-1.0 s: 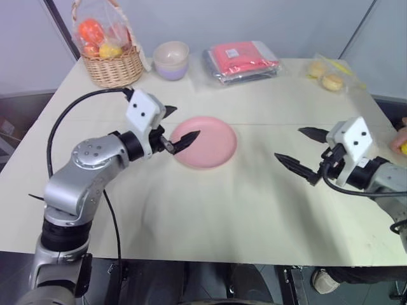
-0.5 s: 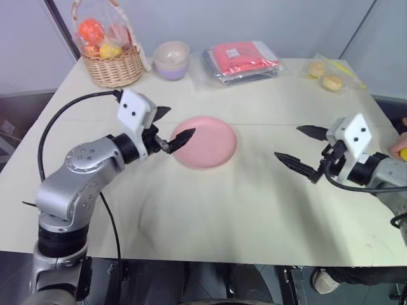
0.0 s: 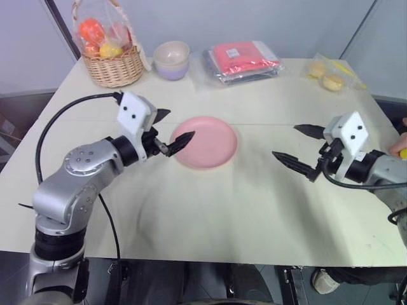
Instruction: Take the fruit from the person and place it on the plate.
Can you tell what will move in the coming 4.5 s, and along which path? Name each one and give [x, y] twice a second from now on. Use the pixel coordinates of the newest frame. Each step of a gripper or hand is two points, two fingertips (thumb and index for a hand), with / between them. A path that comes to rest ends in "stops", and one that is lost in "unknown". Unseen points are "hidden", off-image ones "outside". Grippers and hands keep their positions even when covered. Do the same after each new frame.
yellow banana: [405, 154] [397, 140] [329, 98] [262, 57] [254, 55] [252, 54] [246, 54] [213, 107] [206, 136] [201, 140]
left gripper: [171, 111]/[195, 132] [172, 111]/[196, 132] [164, 107]/[190, 125] [155, 102]/[184, 119] [159, 101]/[188, 118] [157, 100]/[187, 117] [155, 100]/[185, 116] [146, 94]/[177, 108] [147, 91]/[178, 106] [151, 98]/[181, 114]
right gripper: [294, 126]/[272, 151] [294, 129]/[272, 153] [283, 102]/[259, 122] [272, 75]/[246, 91] [256, 74]/[231, 90] [249, 69]/[230, 78] [241, 74]/[228, 81] [213, 119]/[200, 123] [210, 140]/[197, 148] [218, 128]/[198, 142]
human hand: [400, 157]/[389, 149] [403, 132]/[371, 137] [336, 87]/[311, 89] [270, 42]/[251, 42] [263, 39]/[245, 37] [261, 32]/[242, 31] [287, 35]/[280, 10] [395, 154]/[361, 142] [403, 164]/[359, 143] [404, 165]/[361, 144]

